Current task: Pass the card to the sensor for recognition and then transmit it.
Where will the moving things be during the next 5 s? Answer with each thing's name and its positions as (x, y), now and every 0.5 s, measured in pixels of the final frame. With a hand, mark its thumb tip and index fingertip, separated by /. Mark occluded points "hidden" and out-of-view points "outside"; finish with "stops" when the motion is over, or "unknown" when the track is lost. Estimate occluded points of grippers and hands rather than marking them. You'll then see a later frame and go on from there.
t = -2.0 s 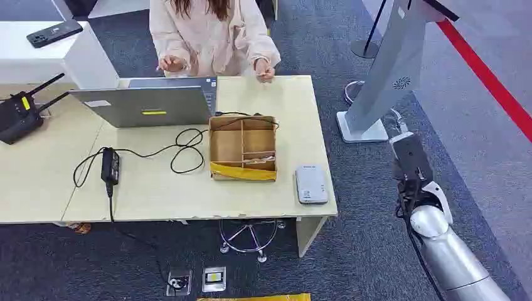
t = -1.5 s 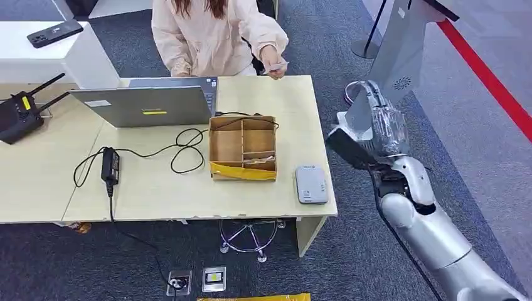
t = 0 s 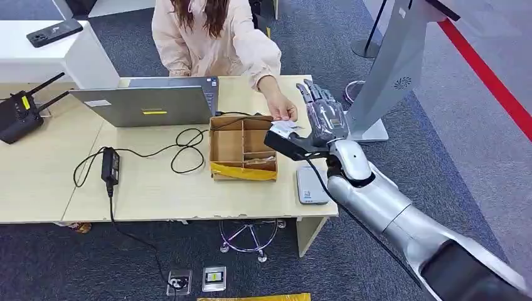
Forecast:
white card: (286, 126) (293, 124) (298, 116) (299, 123) (302, 140) (306, 152) (309, 165) (306, 173) (307, 175) (308, 175) (306, 163)
robot hand: (294, 136)/(298, 85) (297, 129)/(299, 96) (301, 119)/(299, 112) (303, 125)/(301, 119) (309, 140)/(306, 134) (312, 153)/(309, 146) (315, 165)/(312, 158) (316, 177)/(313, 170) (314, 183)/(311, 177) (314, 185)/(310, 179) (311, 166)/(306, 159)
human hand on the right: (285, 119)/(278, 121) (292, 119)/(286, 123) (296, 114)/(292, 122) (288, 108)/(288, 115) (271, 96)/(281, 102) (271, 96)/(280, 103) (270, 96)/(278, 103) (269, 95)/(277, 103) stops

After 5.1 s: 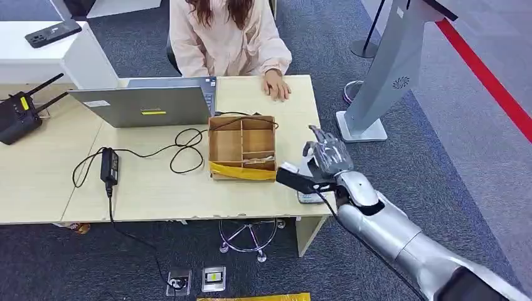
white card: (306, 160) (278, 109) (265, 102) (256, 118) (259, 106) (261, 95) (262, 87) (254, 87) (248, 87) stops
robot hand: (310, 161)/(305, 154) (280, 113)/(275, 104) (267, 106)/(261, 97) (259, 123)/(254, 112) (263, 121)/(259, 97) (268, 119)/(265, 82) (272, 121)/(271, 74) (277, 139)/(282, 92) (277, 156)/(286, 109) (271, 173)/(281, 124) (265, 190)/(275, 139)
human hand on the right: (267, 93)/(274, 100) (256, 70)/(265, 76) (237, 77)/(253, 85) (239, 94)/(254, 100) (247, 90)/(258, 96) (255, 87)/(262, 93) (260, 85)/(264, 92) (253, 92)/(257, 100) stops

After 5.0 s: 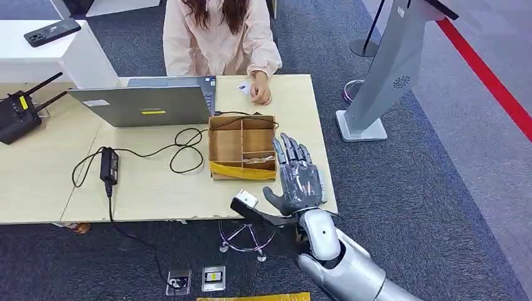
robot hand: (265, 190)/(275, 139) (258, 185)/(264, 136) (255, 183)/(259, 135) (256, 181)/(259, 135) (256, 179)/(258, 134) (255, 177)/(257, 134) (253, 181)/(254, 137) (254, 181)/(254, 139) (258, 178)/(257, 140) stops

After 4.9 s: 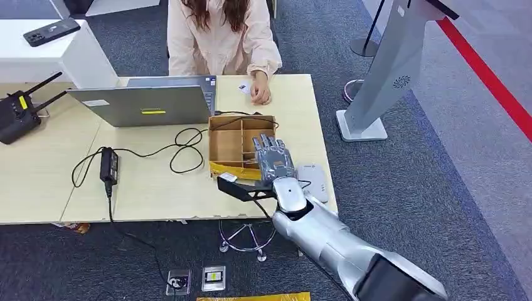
small packet: (258, 160) (258, 160) (258, 160) (258, 160) (258, 160) (258, 160) (259, 162) (259, 162) (259, 157) (258, 154) (255, 135)
robot hand: (257, 177)/(254, 138) (258, 177)/(256, 142) (259, 175)/(256, 142) (259, 173)/(256, 142) (259, 171)/(256, 141) (261, 167)/(259, 152) (261, 168)/(258, 155) (261, 168)/(258, 155) (259, 163)/(256, 150) (258, 159)/(255, 147) (256, 140)/(253, 127)
human hand on the right: (253, 93)/(254, 101) (253, 93)/(254, 101) (253, 93)/(254, 101) (253, 93)/(254, 101) (253, 93)/(254, 101) (253, 93)/(254, 101) (253, 93)/(254, 101) (258, 90)/(258, 97) (264, 87)/(265, 97) (261, 77)/(263, 85) (253, 74)/(260, 82)

